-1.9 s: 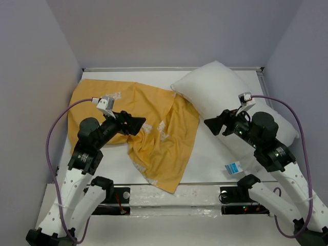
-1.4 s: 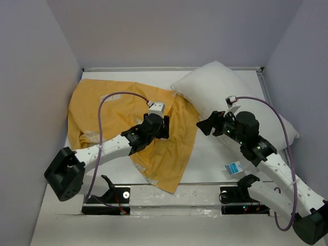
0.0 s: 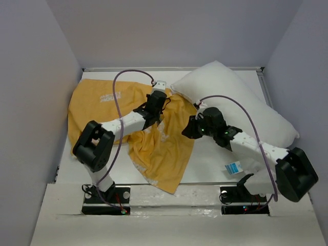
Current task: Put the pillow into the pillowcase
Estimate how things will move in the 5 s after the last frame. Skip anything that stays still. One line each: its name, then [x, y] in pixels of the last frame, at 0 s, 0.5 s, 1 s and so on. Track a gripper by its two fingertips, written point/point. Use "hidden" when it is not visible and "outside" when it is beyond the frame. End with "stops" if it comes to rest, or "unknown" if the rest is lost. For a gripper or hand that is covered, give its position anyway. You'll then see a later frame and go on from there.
white pillow: [234, 114] [234, 114] [236, 116] [237, 118] [232, 130] [222, 139] [215, 140] [210, 139] stops
yellow pillowcase: [138, 126] [137, 126] [137, 126] [137, 126] [136, 126] [132, 124] [129, 121] [129, 121] [127, 118] stops
robot's left gripper: [155, 105]/[155, 105] [153, 106]/[153, 106] [158, 102]/[158, 102] [159, 102]/[159, 102] [152, 92]/[152, 92] [154, 89]/[154, 89] [156, 94]/[156, 94] [154, 91]/[154, 91] [160, 98]/[160, 98] [159, 96]/[159, 96] [136, 106]/[142, 106]
robot's right gripper: [181, 133]/[182, 132] [171, 130]/[178, 128] [196, 64]/[213, 62] [202, 77]/[202, 77] [213, 91]/[213, 91] [184, 137]/[184, 137] [170, 115]/[170, 115] [169, 114]/[169, 114] [162, 116]/[170, 106] [146, 120]/[153, 114] [147, 113]/[147, 113]

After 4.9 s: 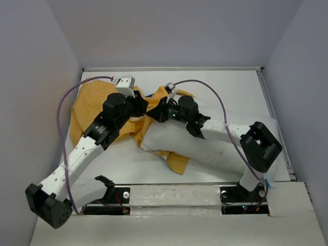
white pillow: [210, 137] [210, 137] [210, 137] [210, 137] [211, 137] [214, 133] [213, 137] [217, 139] [216, 139] [213, 140] [209, 142]
yellow pillowcase: [127, 117] [127, 118] [127, 118] [126, 118] [126, 118] [128, 118] [127, 129] [127, 134] [128, 136] [126, 139] [124, 143]
robot's left gripper: [142, 101]/[148, 102] [138, 127]/[153, 126] [145, 119]/[145, 119] [148, 125]/[148, 125] [148, 129]/[148, 129] [150, 134]/[150, 134] [166, 125]/[166, 125] [151, 120]/[166, 123] [139, 100]/[150, 99] [155, 100]/[157, 100] [150, 97]/[161, 98]
robot's right gripper: [146, 114]/[146, 114] [148, 109]/[148, 109] [152, 111]/[155, 110] [157, 138]/[167, 126] [165, 117]/[165, 117] [170, 104]/[170, 104] [158, 121]/[158, 121] [166, 136]/[175, 132] [179, 115]/[187, 112] [178, 118]/[178, 118] [176, 127]/[176, 127]

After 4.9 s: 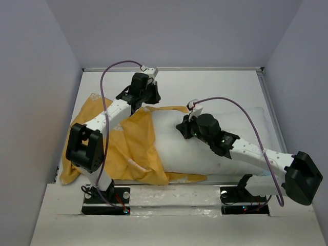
white pillow: [209, 142] [209, 142] [209, 142] [207, 143] [204, 145] [210, 140] [213, 137] [213, 136] [213, 136] [204, 138] [201, 126]
yellow pillowcase: [124, 143] [124, 143] [124, 143] [124, 140] [126, 131] [137, 113] [142, 105] [142, 105] [140, 105] [132, 110] [120, 127]
robot's left gripper: [160, 98]/[160, 98] [137, 103]/[148, 103] [148, 106]/[153, 106] [171, 100]/[171, 100] [185, 96]/[185, 96] [201, 104]/[215, 106] [147, 129]/[161, 129] [152, 133]/[155, 133] [157, 131]/[157, 131] [161, 132]/[161, 132] [170, 130]/[170, 130]
robot's right gripper: [176, 127]/[176, 127] [177, 126]/[177, 126] [176, 127]/[176, 127] [167, 128]/[167, 128] [169, 122]/[169, 122] [185, 108]/[185, 108] [189, 103]/[189, 103] [188, 106]/[189, 106] [175, 125]/[188, 119] [169, 128]/[172, 126] [167, 106]/[170, 106]

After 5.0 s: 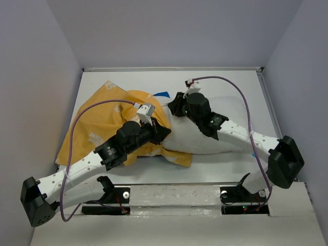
white pillow: [201, 125] [210, 125] [210, 125] [208, 130] [203, 149] [215, 143] [218, 133] [218, 134] [217, 136] [200, 115] [193, 103]
yellow pillowcase: [119, 128] [126, 138] [126, 139] [122, 140] [131, 126] [143, 117] [151, 100] [151, 100] [151, 100] [128, 108] [128, 114]
robot's left gripper: [171, 130]/[171, 130] [177, 132]/[184, 136] [146, 100]/[158, 100] [164, 104]/[164, 104] [190, 99]/[190, 99] [193, 105]/[193, 105] [160, 106]/[175, 110] [148, 130]/[162, 132] [157, 122]/[159, 122] [160, 119]/[160, 119] [176, 123]/[176, 123]
robot's right gripper: [168, 103]/[171, 103] [174, 124]/[174, 124] [180, 128]/[195, 123] [176, 135]/[176, 135] [159, 141]/[159, 141] [184, 118]/[184, 118] [187, 106]/[187, 106] [182, 102]/[191, 102] [174, 120]/[188, 114] [163, 109]/[163, 109] [172, 95]/[172, 95]

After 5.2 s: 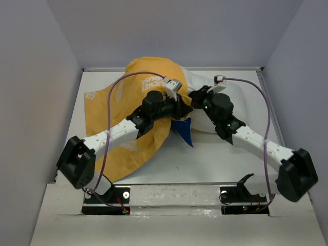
white pillow: [192, 101] [225, 118] [195, 106] [197, 113] [199, 115] [196, 129] [192, 145] [191, 150] [191, 148] [196, 137] [200, 134]
yellow pillowcase: [133, 116] [170, 91] [142, 110] [140, 115] [135, 118] [133, 124] [130, 134] [127, 140] [134, 133] [167, 90] [155, 105]
robot's left gripper: [192, 109]/[192, 109] [186, 130]/[186, 130] [178, 133]/[190, 141] [158, 75]/[170, 75] [155, 91]/[160, 92] [168, 85]/[168, 85] [168, 98]/[176, 101] [152, 112]/[163, 116] [173, 95]/[173, 95] [195, 105]/[195, 105] [188, 107]/[188, 107]
robot's right gripper: [186, 92]/[186, 92] [183, 100]/[183, 100] [173, 101]/[173, 101] [160, 114]/[171, 113] [186, 98]/[199, 95] [184, 108]/[184, 108] [185, 129]/[185, 129] [187, 126]/[187, 126] [189, 123]/[189, 123] [193, 112]/[193, 112] [210, 95]/[210, 95]

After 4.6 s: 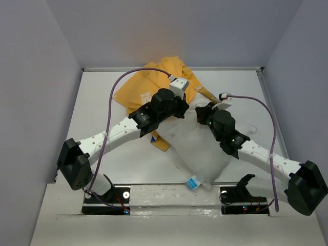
white pillow: [198, 135] [200, 134] [203, 133] [203, 130] [200, 120] [208, 123] [215, 123] [215, 122] [214, 123] [208, 112] [197, 106]
yellow pillowcase: [160, 94] [154, 109] [148, 123] [148, 120] [159, 90] [174, 84] [179, 88] [179, 89] [182, 90] [169, 94] [153, 98]
robot's left gripper: [189, 107]/[189, 107] [191, 98]/[191, 98] [193, 100]/[193, 100] [193, 94]/[193, 94] [207, 101]/[207, 101] [212, 104]/[213, 104] [163, 131]/[178, 135] [158, 125]/[171, 124] [170, 118]/[172, 118] [180, 125]/[180, 125] [181, 129]/[181, 129]
robot's right gripper: [197, 107]/[197, 107] [204, 97]/[204, 97] [187, 104]/[202, 99] [176, 113]/[176, 113] [189, 94]/[189, 94] [197, 91]/[197, 91] [217, 88]/[218, 89] [211, 89]/[225, 94] [183, 115]/[199, 110] [192, 98]/[192, 98] [173, 97]/[173, 97]

